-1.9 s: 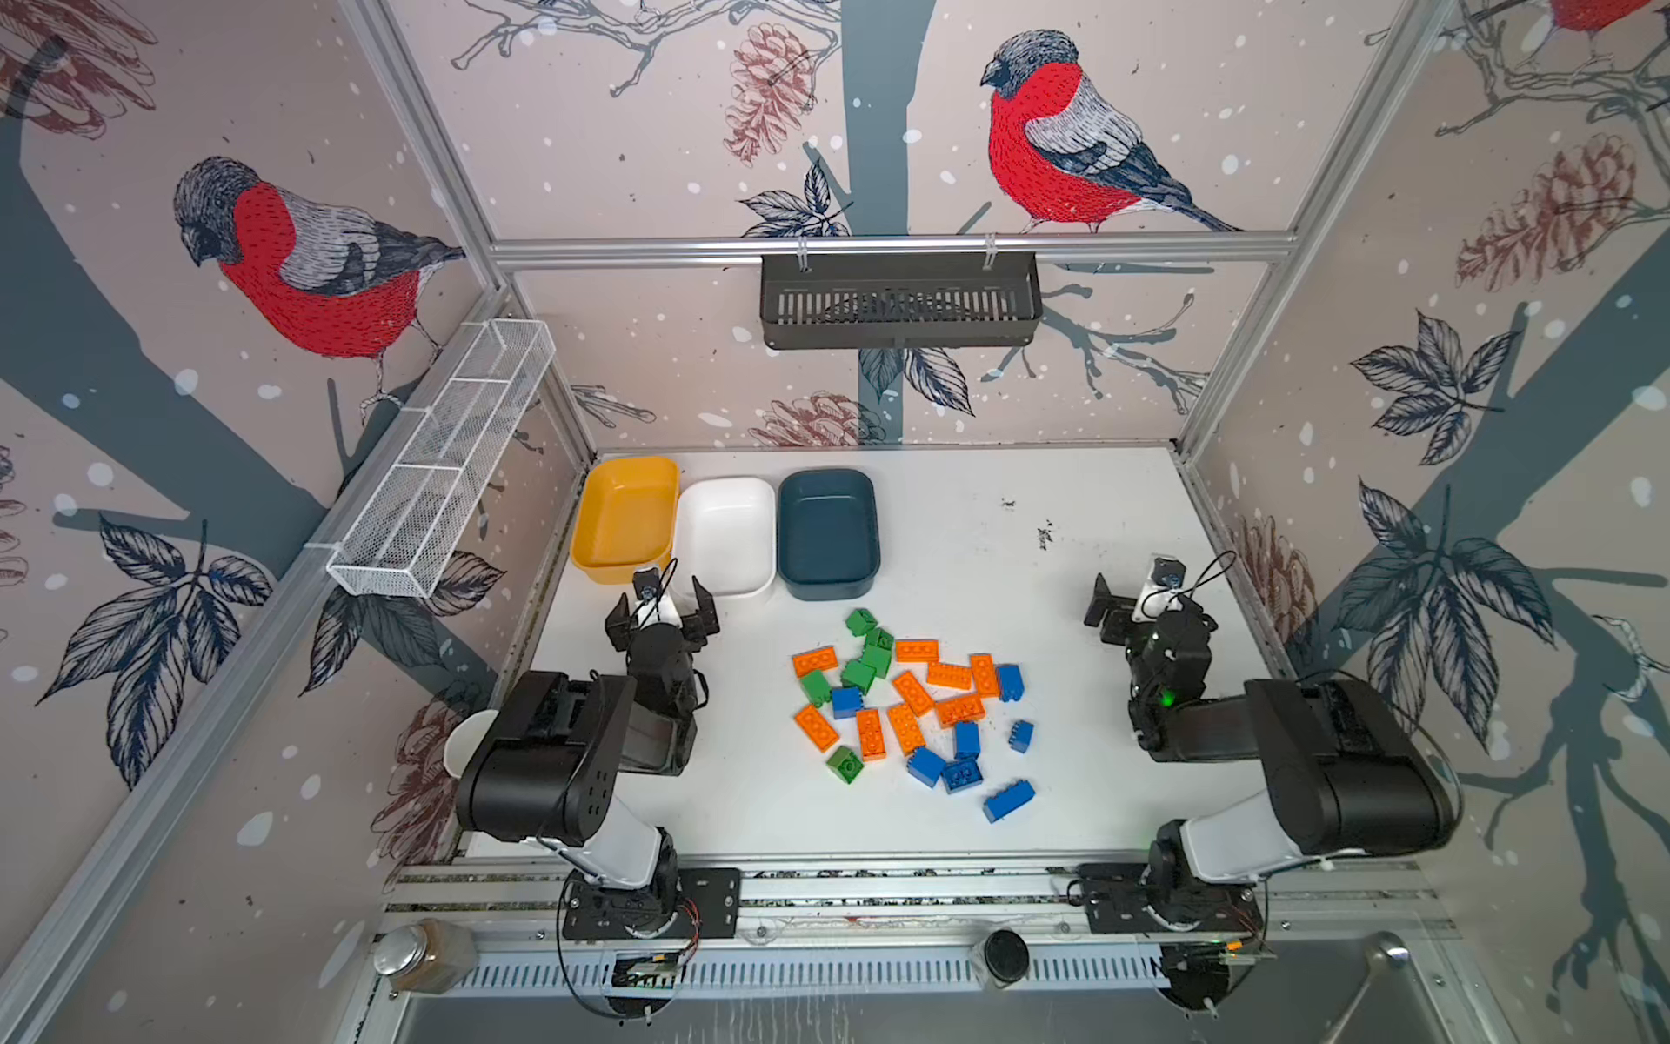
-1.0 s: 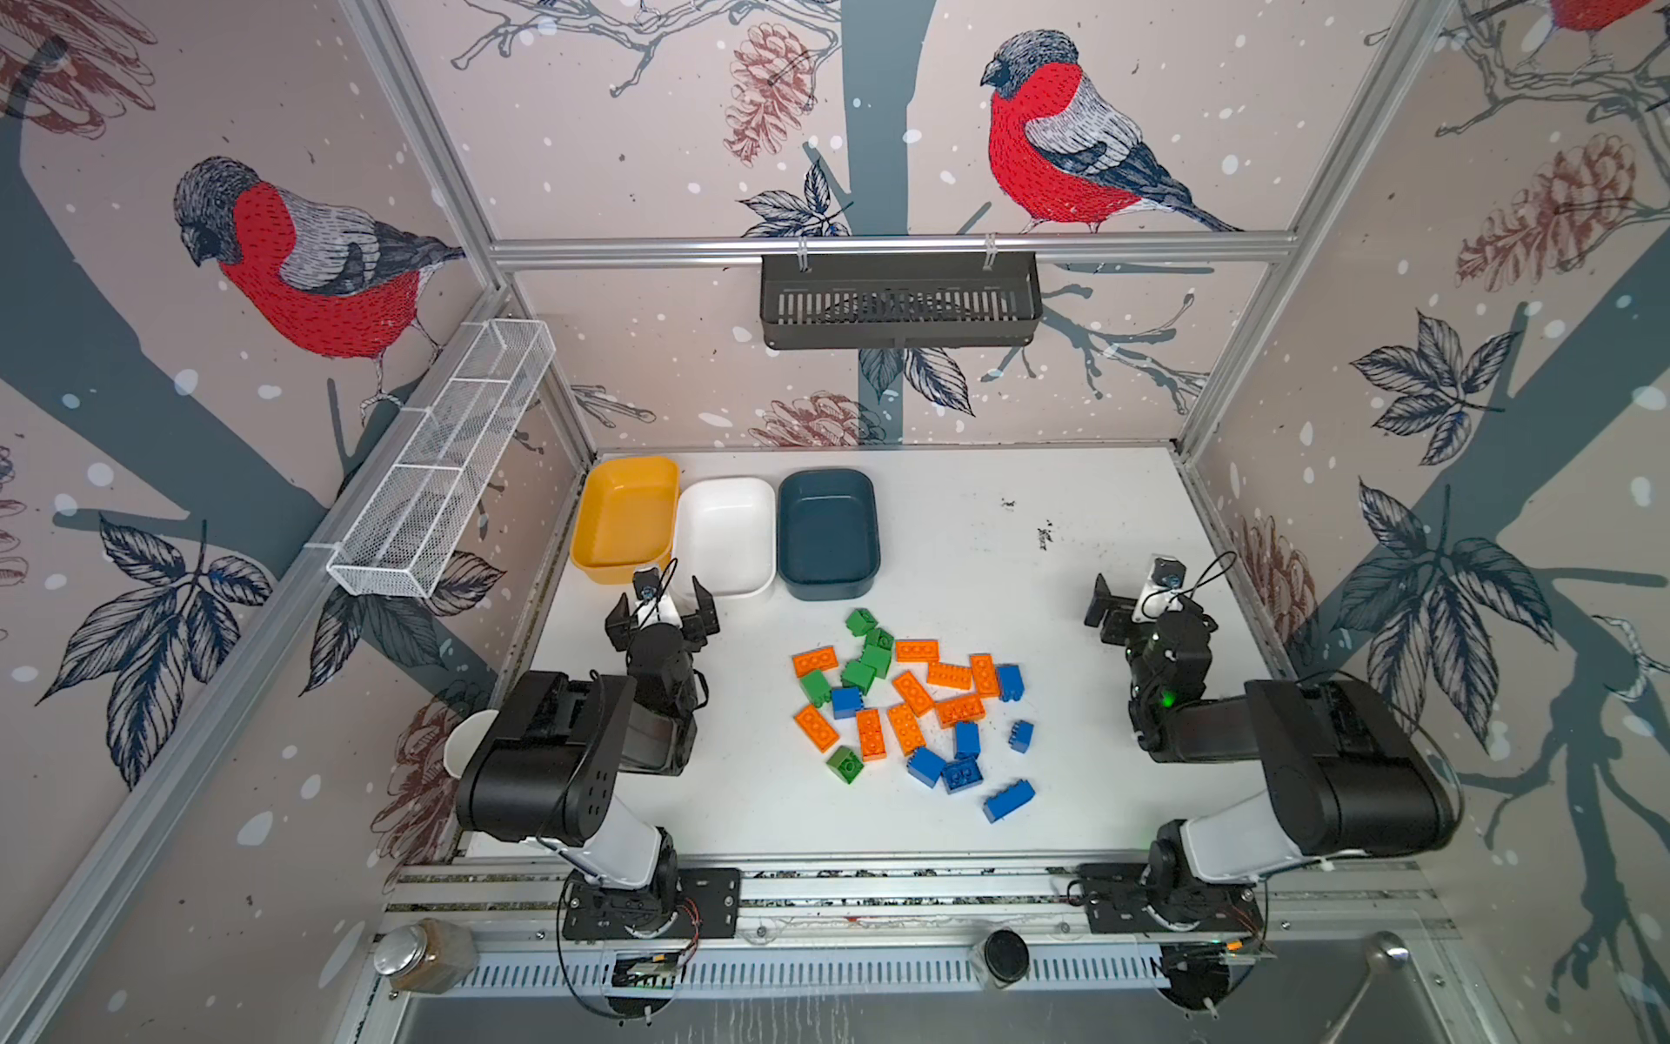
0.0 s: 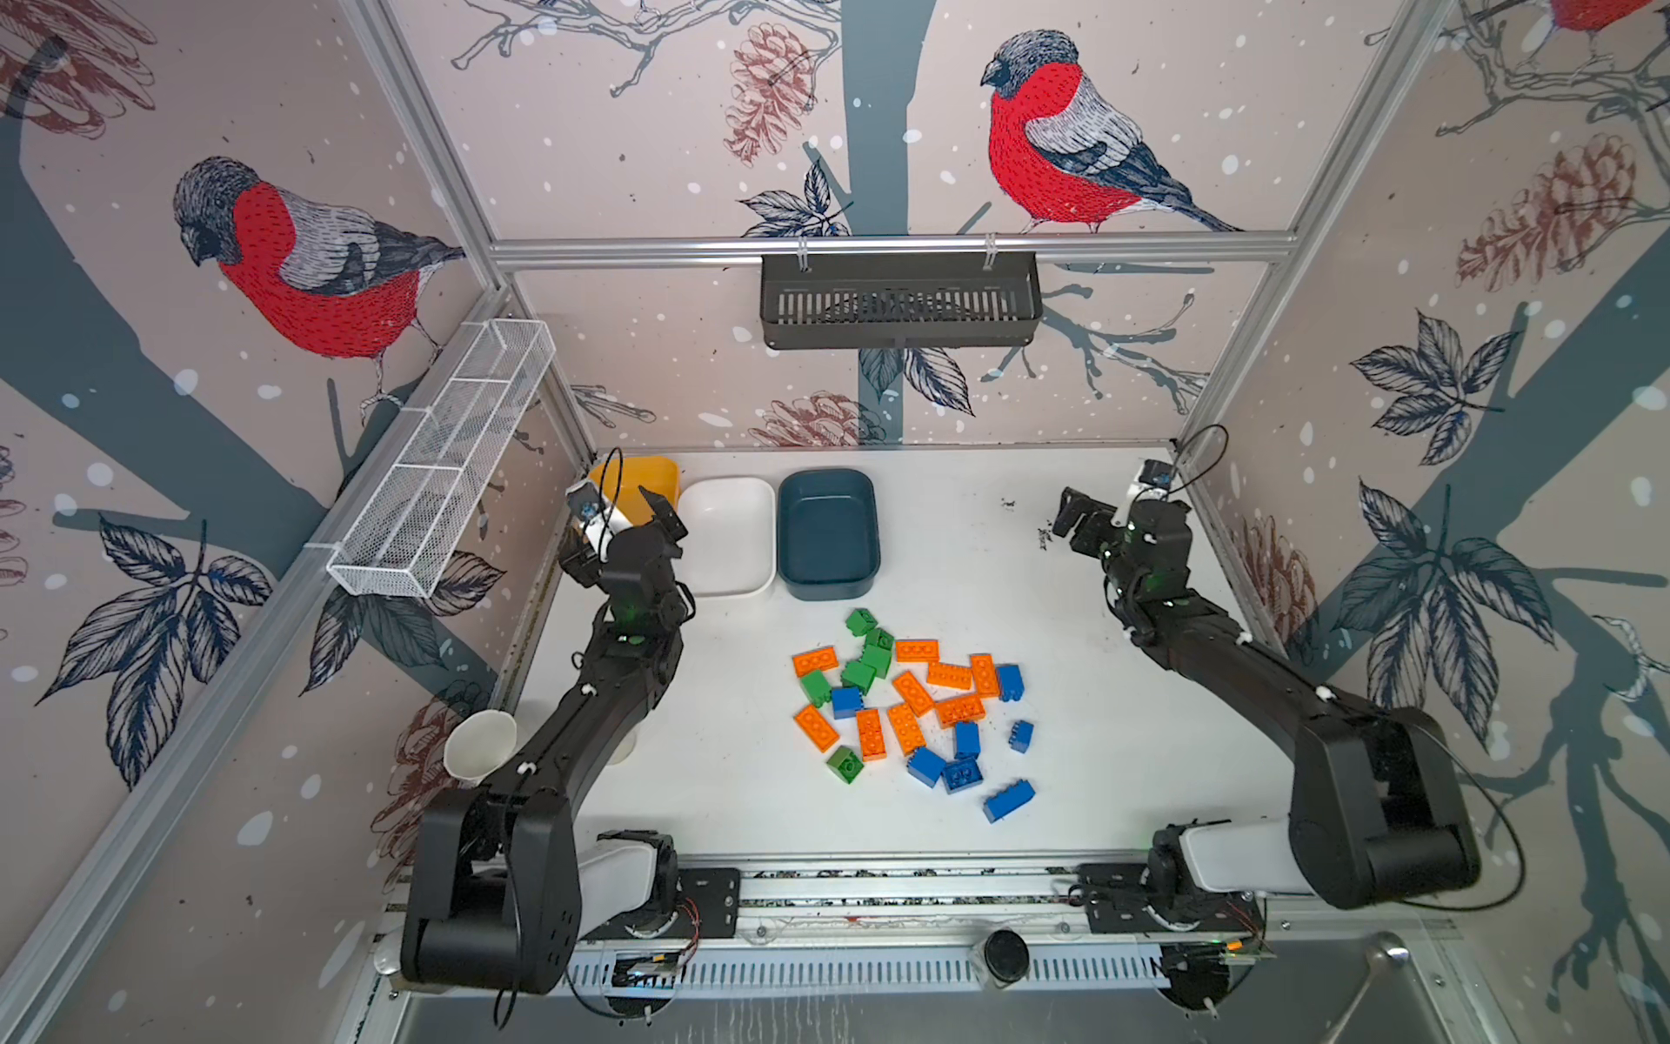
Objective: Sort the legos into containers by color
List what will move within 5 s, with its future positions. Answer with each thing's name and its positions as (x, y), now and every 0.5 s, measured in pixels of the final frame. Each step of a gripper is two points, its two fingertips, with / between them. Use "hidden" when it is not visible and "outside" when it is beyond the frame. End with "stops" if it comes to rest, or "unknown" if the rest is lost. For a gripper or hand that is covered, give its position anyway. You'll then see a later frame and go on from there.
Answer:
yellow container: (626, 517) (626, 517) (626, 517) (656, 524) (722, 517) (778, 508) (783, 505) (785, 514) (785, 519) (790, 520) (799, 524)
white container: (723, 535) (723, 535) (723, 535) (758, 537) (824, 535) (879, 527) (882, 522) (882, 522) (882, 522) (887, 523) (896, 525)
dark teal container: (827, 532) (827, 532) (827, 532) (857, 529) (920, 527) (975, 523) (978, 522) (978, 522) (980, 522) (986, 523) (996, 524)
left gripper: (574, 514)/(644, 488) (652, 506)/(694, 504) (665, 530)/(697, 527) (719, 542)/(731, 522) (785, 538)/(796, 519) (840, 532)/(852, 514) (860, 541)/(862, 507) (865, 557)/(868, 521) (873, 557)/(876, 520) (884, 547)/(889, 510) (893, 550)/(896, 513)
right gripper: (1065, 491)/(1085, 540) (960, 478)/(963, 514) (882, 506)/(887, 545) (825, 523)/(836, 551) (871, 530)/(883, 555) (908, 539)/(921, 562) (905, 540)/(921, 566) (904, 540)/(918, 566) (898, 541)/(913, 567) (897, 542)/(912, 568) (933, 555)/(944, 586)

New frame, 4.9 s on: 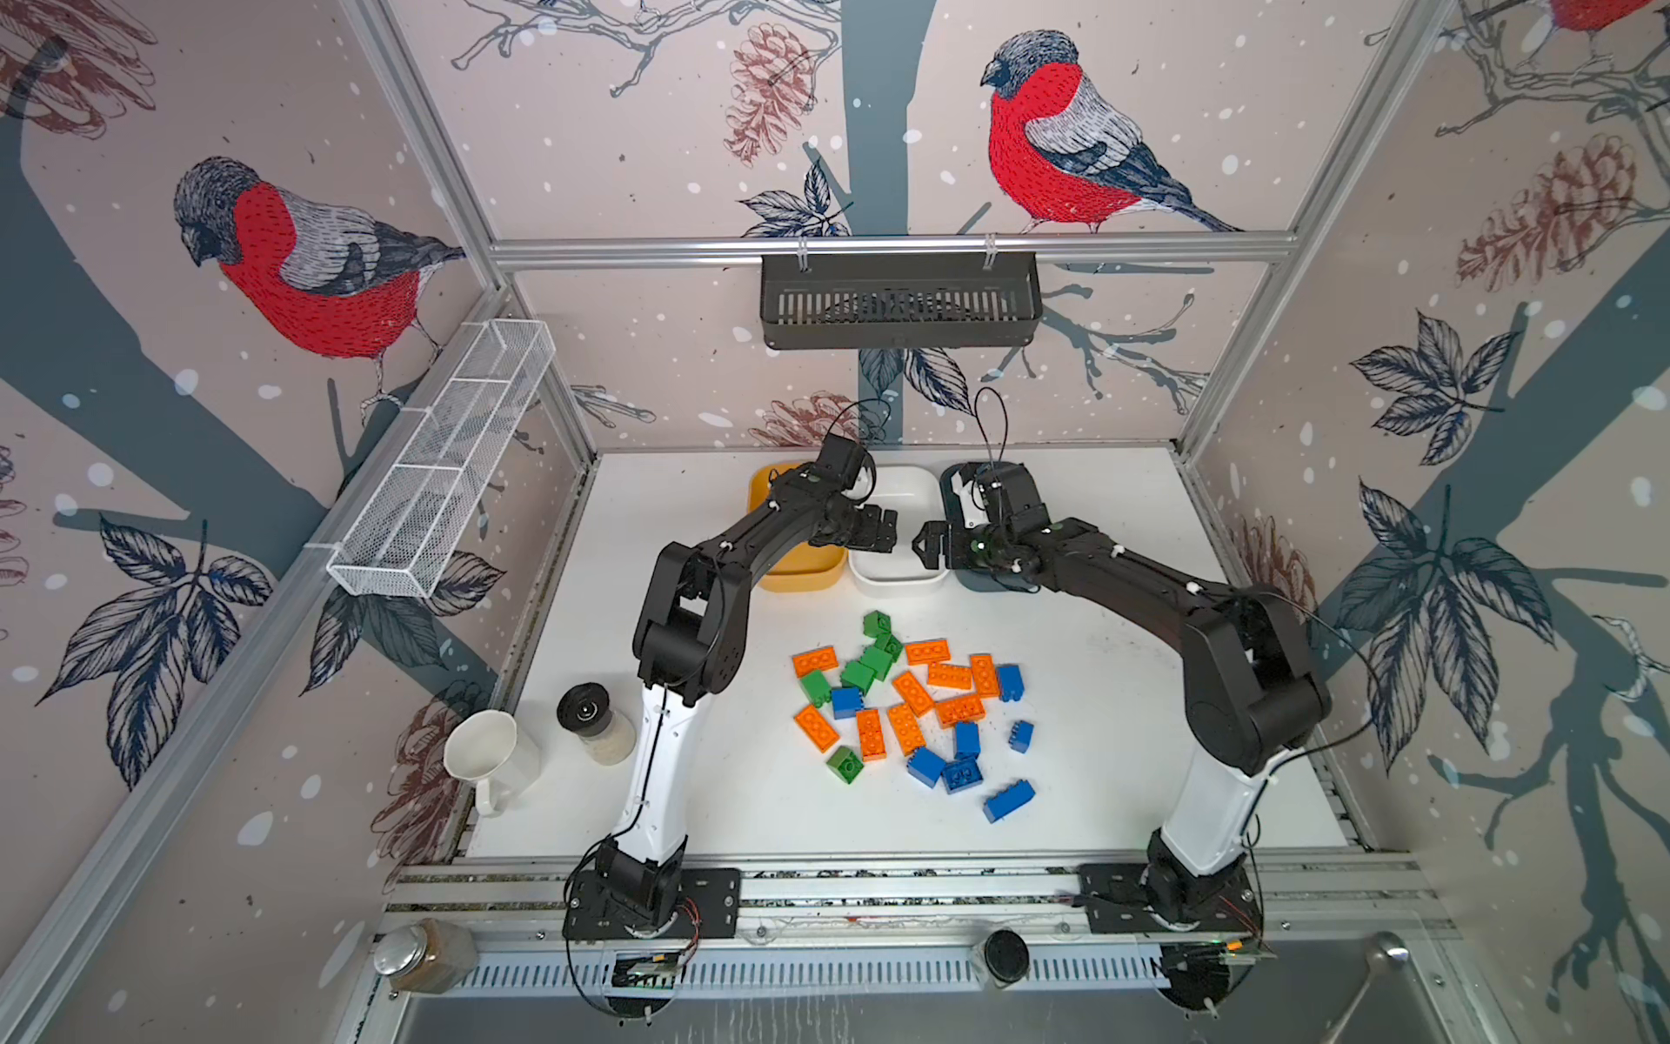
blue brick: (1010, 681) (1010, 681) hidden hidden hidden hidden (981, 522) stops
left gripper: (892, 551)/(895, 514) (895, 545)/(900, 509) (889, 543)/(894, 505) (885, 540)/(890, 499) (890, 574)/(892, 530) (897, 608)/(900, 565) (905, 634)/(908, 592) (890, 639)/(898, 604) (875, 642)/(889, 614) (869, 641)/(887, 618) (882, 614)/(900, 591)
right gripper: (916, 538)/(929, 566) (1002, 624)/(1002, 666) (1000, 651)/(1002, 690) (997, 629)/(1005, 668) (994, 514)/(999, 548) (987, 503)/(992, 537) (984, 493)/(986, 535) (990, 502)/(988, 542) (994, 509)/(989, 548) (992, 513)/(986, 553) (976, 537)/(975, 579)

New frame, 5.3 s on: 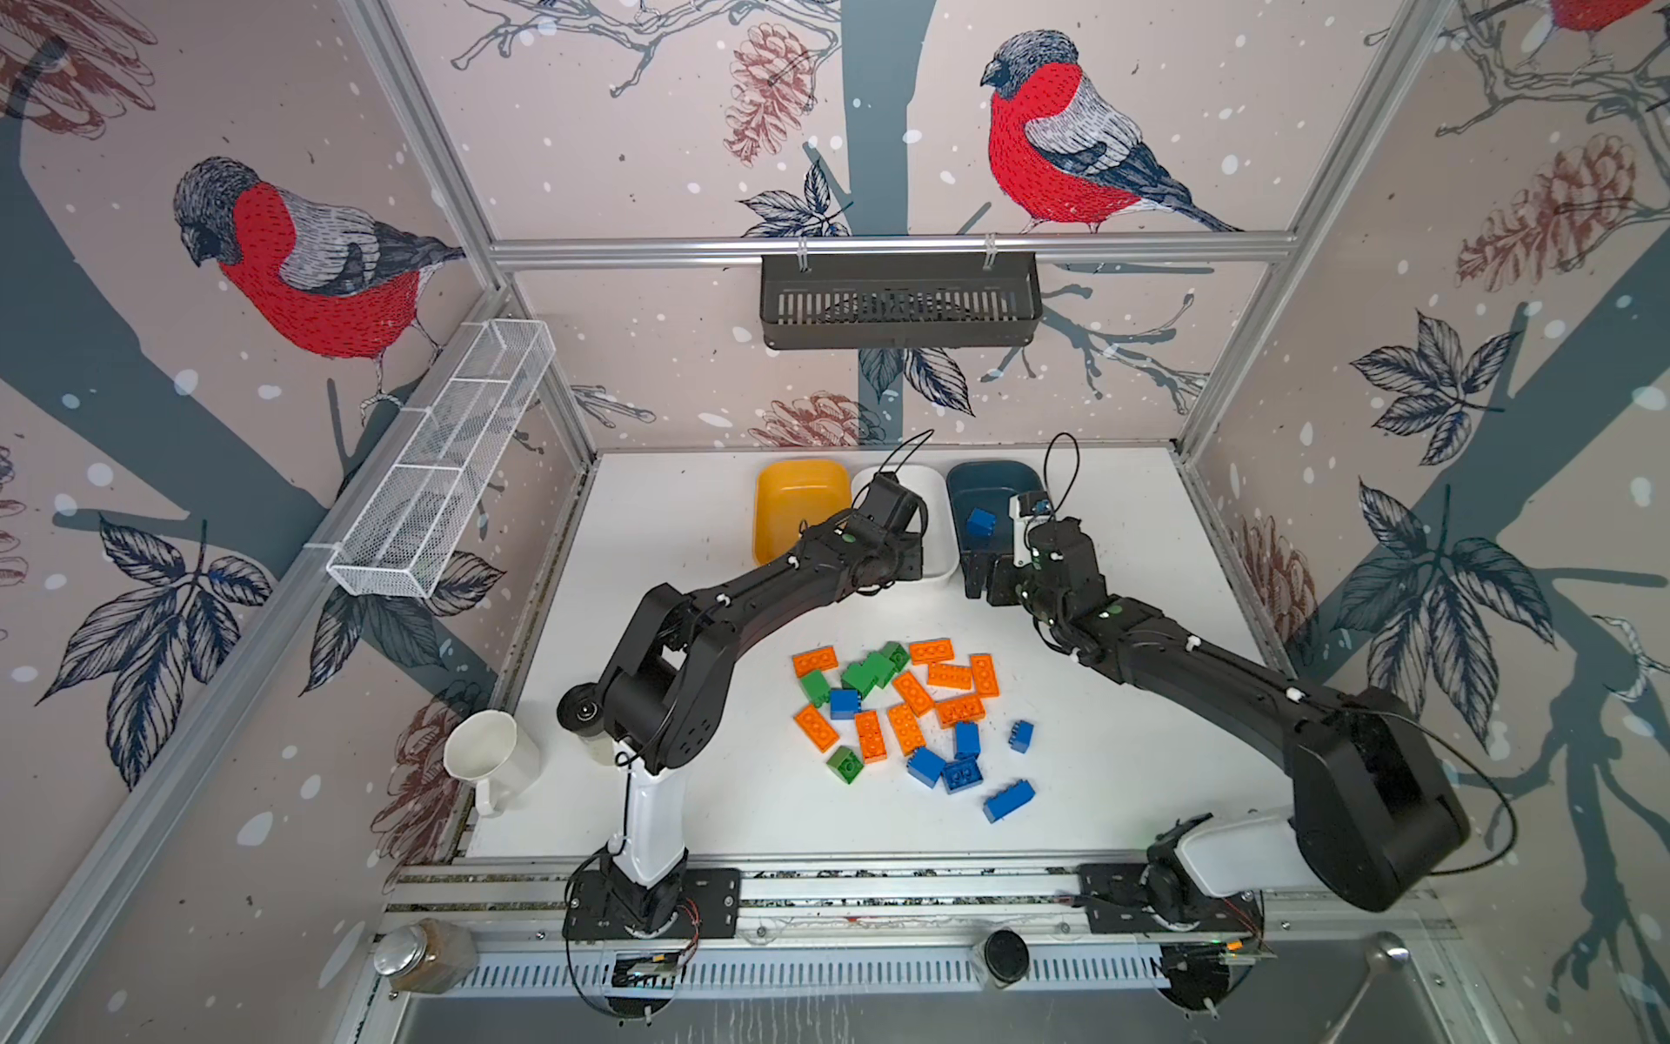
small green brick: (892, 652) (892, 652) (892, 652) (892, 652) (892, 652) (892, 652) hidden hidden hidden hidden (900, 548)
left gripper: (903, 577)/(918, 553) (903, 535)/(921, 517) (904, 529)/(933, 504) (911, 581)/(936, 549) (908, 649)/(931, 619) (894, 666)/(917, 640) (892, 663)/(910, 643) (890, 641)/(908, 620) (893, 574)/(910, 552) (907, 529)/(917, 497) (896, 524)/(897, 482)
right gripper: (965, 556)/(971, 598) (978, 587)/(986, 632) (978, 589)/(985, 633) (985, 590)/(989, 633) (998, 590)/(998, 632) (1003, 590)/(1003, 632) (1003, 591)/(1003, 634) (985, 602)/(991, 646) (944, 627)/(964, 667) (925, 651)/(954, 680) (917, 649)/(945, 673)

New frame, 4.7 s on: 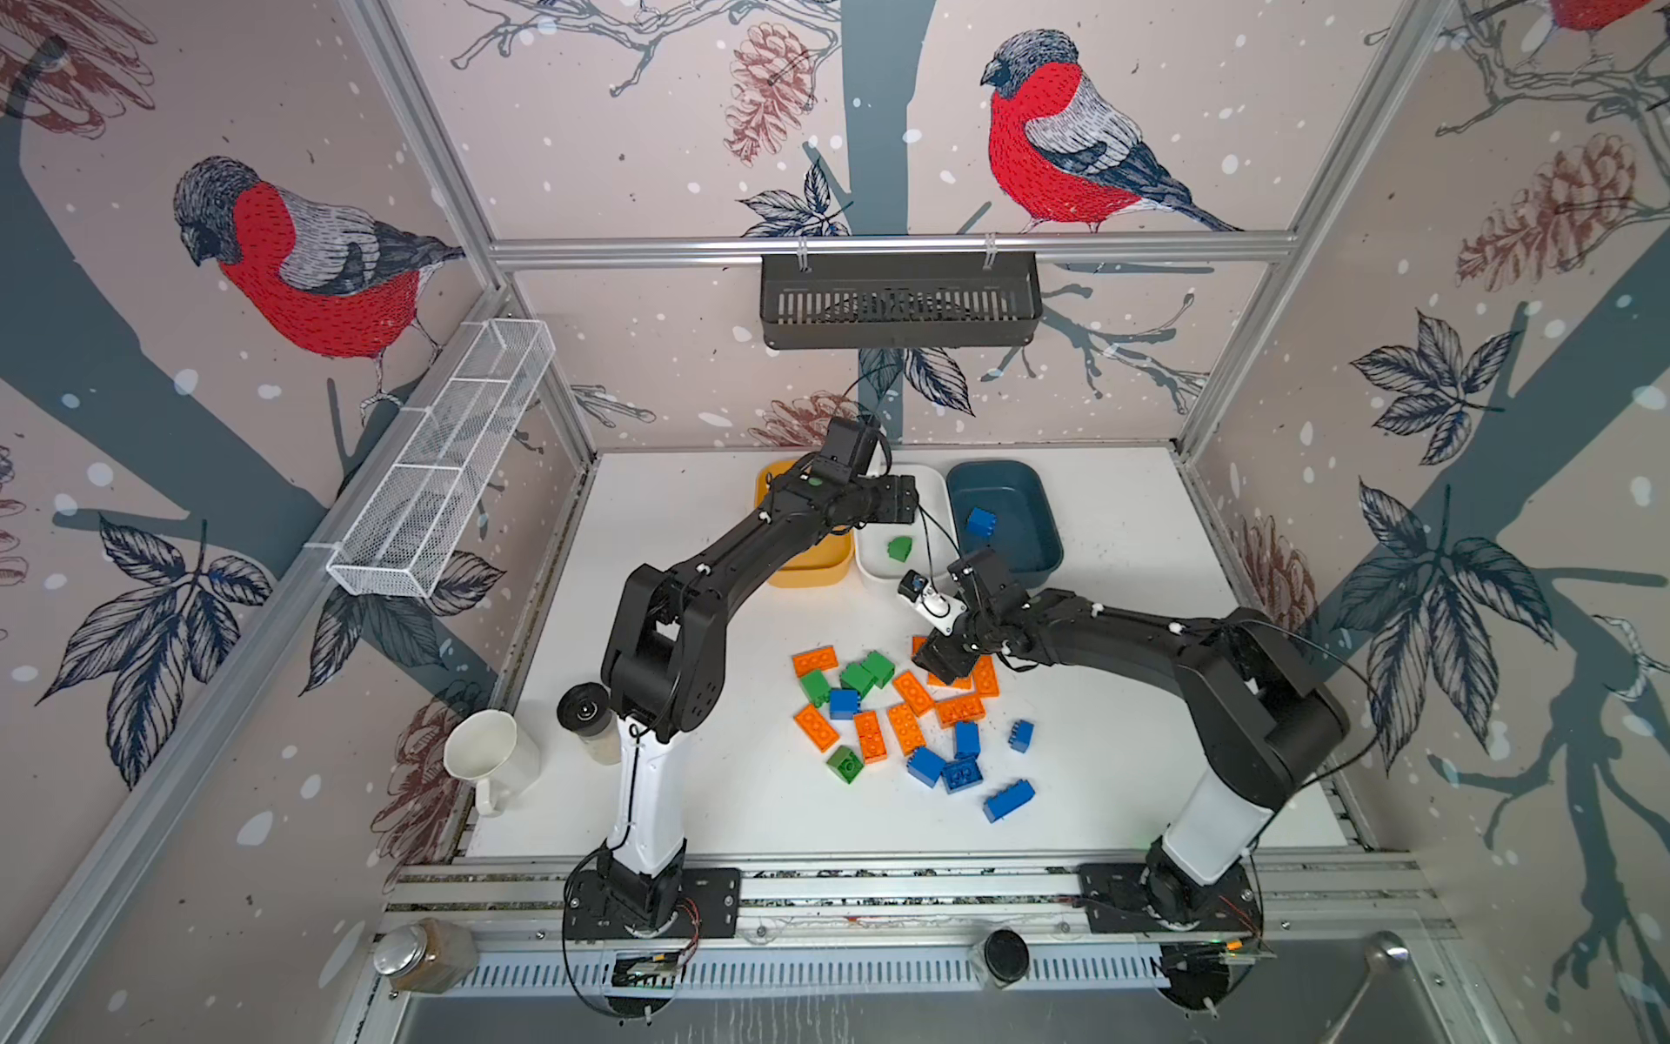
orange brick: (932, 647) hidden hidden (885, 577) (821, 545) (806, 549) (801, 556) (801, 556) hidden hidden hidden
left gripper: (911, 522)/(913, 480) (884, 527)/(883, 483) (857, 528)/(852, 484) (817, 532)/(805, 490) (778, 539)/(765, 495) (785, 557)/(772, 514) (800, 574)/(788, 531) (814, 579)/(803, 534) (823, 576)/(811, 531) (837, 577)/(828, 532) (874, 590)/(877, 543)
right gripper: (916, 655)/(945, 679) (917, 643)/(945, 668) (920, 631)/(946, 657) (883, 591)/(918, 626) (807, 535)/(839, 574) (827, 558)/(857, 596) (874, 610)/(901, 647) (953, 690)/(971, 728) (1002, 715)/(1007, 752) (1006, 714)/(1011, 746) (1007, 646)/(1010, 679)

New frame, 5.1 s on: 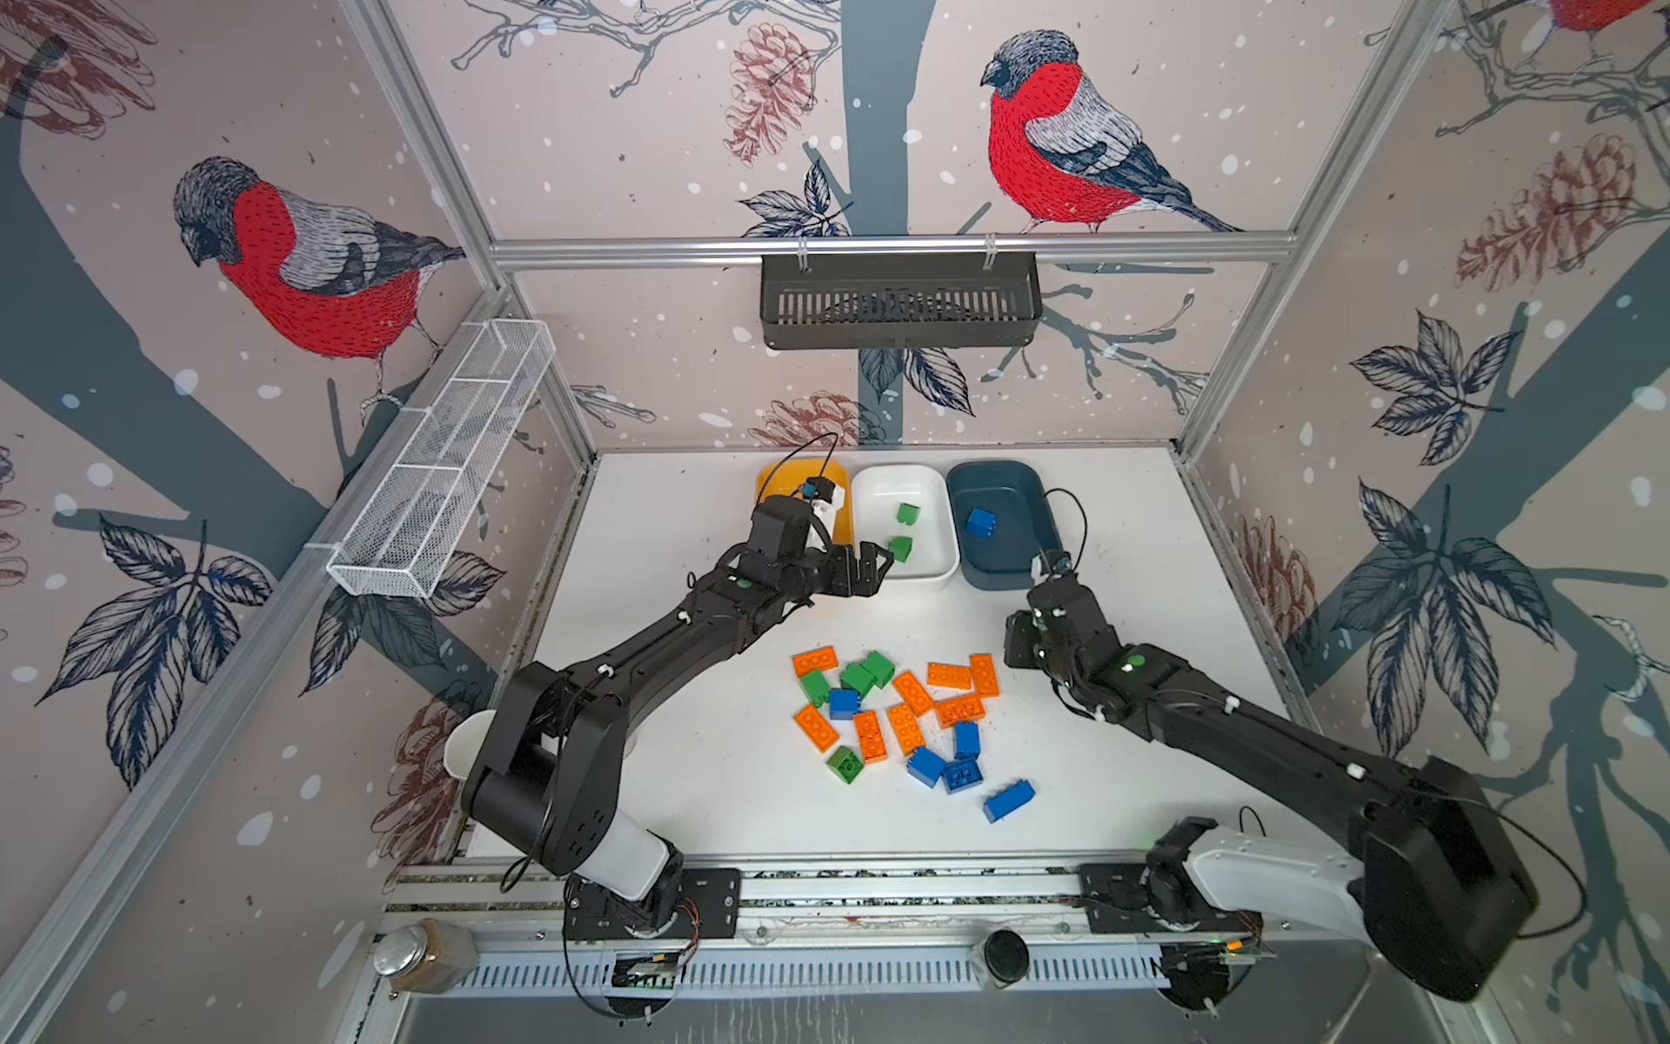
blue brick: (960, 775) (960, 775) (960, 775) (960, 775) (960, 775) (960, 775) (958, 773) (943, 753) (926, 728) stops
orange brick: (950, 676) (950, 676) (950, 676) (950, 676) (950, 676) (950, 676) (950, 676) (943, 665) (935, 650) stops
orange brick: (960, 707) (960, 707) (960, 707) (960, 707) (960, 707) (960, 707) (960, 707) (955, 690) (947, 669) stops
left gripper: (882, 592)/(887, 545) (887, 590)/(894, 543) (887, 599)/(898, 552) (887, 613)/(903, 566) (885, 616)/(900, 572) (874, 624)/(892, 577) (870, 622)/(888, 575) (866, 623)/(882, 576) (862, 625)/(876, 578) (868, 638)/(883, 592) (881, 658)/(898, 614)
right gripper: (1007, 629)/(1010, 663) (990, 531)/(993, 563) (989, 537)/(993, 577) (992, 606)/(997, 650) (981, 731)/(997, 780) (973, 796)/(994, 846) (980, 796)/(998, 839) (962, 757)/(979, 796) (938, 709)/(952, 744) (939, 651)/(951, 684) (955, 587)/(966, 620)

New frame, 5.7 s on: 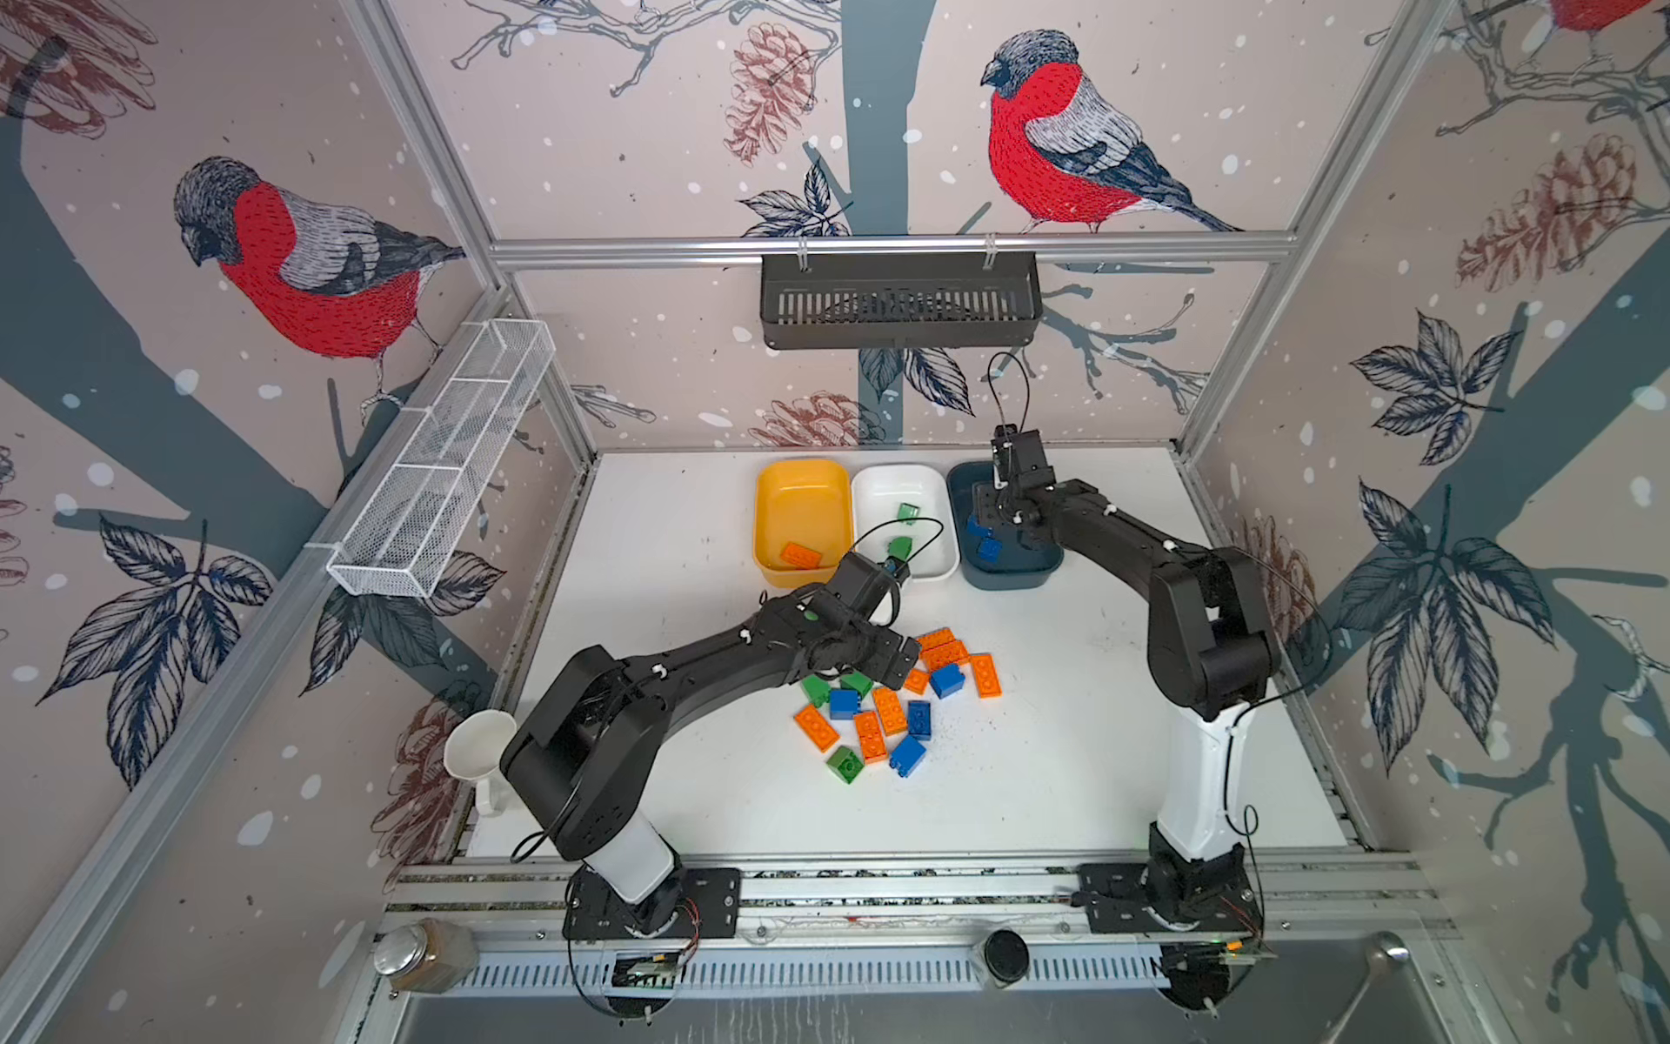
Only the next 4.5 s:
orange brick: (905, 676) (905, 676) (905, 676) (905, 676) hidden hidden hidden hidden hidden (793, 532)
left gripper: (898, 686)/(918, 645) (902, 691)/(927, 654) (898, 698)/(929, 672) (895, 689)/(924, 671) (898, 694)/(926, 679) (898, 686)/(924, 673) (865, 624)/(886, 603) (828, 568)/(847, 544) (800, 537)/(826, 516) (796, 527)/(835, 506)
right gripper: (978, 499)/(986, 530) (986, 494)/(991, 537) (1036, 513)/(1028, 557) (1067, 506)/(1059, 551) (1070, 512)/(1062, 553) (1072, 512)/(1065, 553) (1050, 515)/(1043, 558) (1026, 520)/(1021, 563) (1007, 528)/(1003, 570) (994, 535)/(994, 579)

